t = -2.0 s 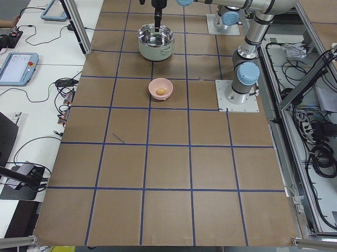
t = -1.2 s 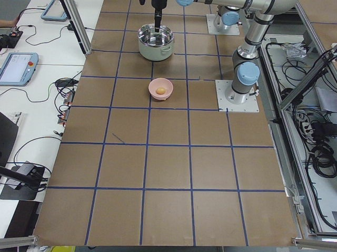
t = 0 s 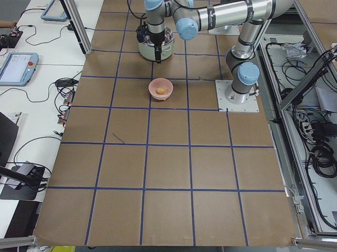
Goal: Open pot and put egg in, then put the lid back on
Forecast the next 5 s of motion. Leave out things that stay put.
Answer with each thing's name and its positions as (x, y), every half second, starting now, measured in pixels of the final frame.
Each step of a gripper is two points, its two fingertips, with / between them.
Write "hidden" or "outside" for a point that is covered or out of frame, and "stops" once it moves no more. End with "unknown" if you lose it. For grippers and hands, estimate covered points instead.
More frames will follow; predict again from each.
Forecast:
glass pot lid: (156, 35) (155, 34) (155, 32) (154, 29) (155, 24) (160, 12) (165, 1) stops
robot's left gripper: (159, 63)/(160, 51) (162, 84)/(162, 72) (162, 93)/(163, 82) (162, 95)/(162, 84) stops
robot's right gripper: (153, 23)/(155, 17) (153, 29)/(156, 23) (155, 33)/(157, 26) (155, 32)/(156, 28) (154, 20)/(154, 17) outside outside stops

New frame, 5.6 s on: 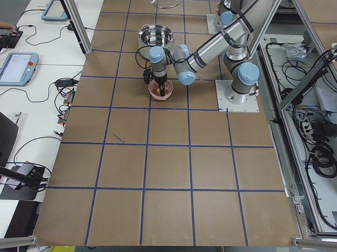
brown egg: (161, 91) (161, 91) (160, 91) (160, 90) (160, 90) (156, 78) (151, 67) (152, 45) (153, 36) (155, 38) (156, 41)
robot's left gripper: (164, 96)/(163, 85) (164, 96)/(163, 85) (164, 95)/(163, 85) (164, 93)/(163, 88) (163, 93)/(163, 88) (160, 91)/(160, 85) (154, 72)/(154, 66) (152, 45)/(153, 40) (156, 40)/(158, 35) (158, 45)/(160, 41) (156, 42)/(159, 36)

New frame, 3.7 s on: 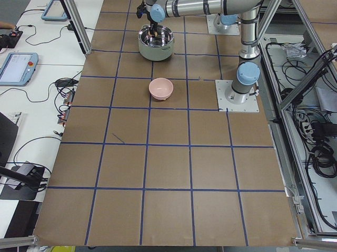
brown egg: (153, 34) (154, 37) (156, 40) (157, 42) stops
robot's left gripper: (154, 38)/(155, 34) (158, 43)/(159, 39) (158, 45)/(160, 41) (156, 38)/(160, 30) (160, 31)/(163, 21) (162, 35)/(163, 25) stops
robot's right gripper: outside outside outside outside outside (161, 9)/(161, 6) (159, 25)/(159, 21) (159, 28)/(159, 25) (158, 30)/(158, 27) stops

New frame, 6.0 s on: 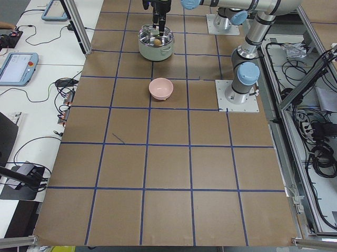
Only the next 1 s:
robot's right gripper: (154, 28)/(154, 22) (154, 8)/(153, 1) outside

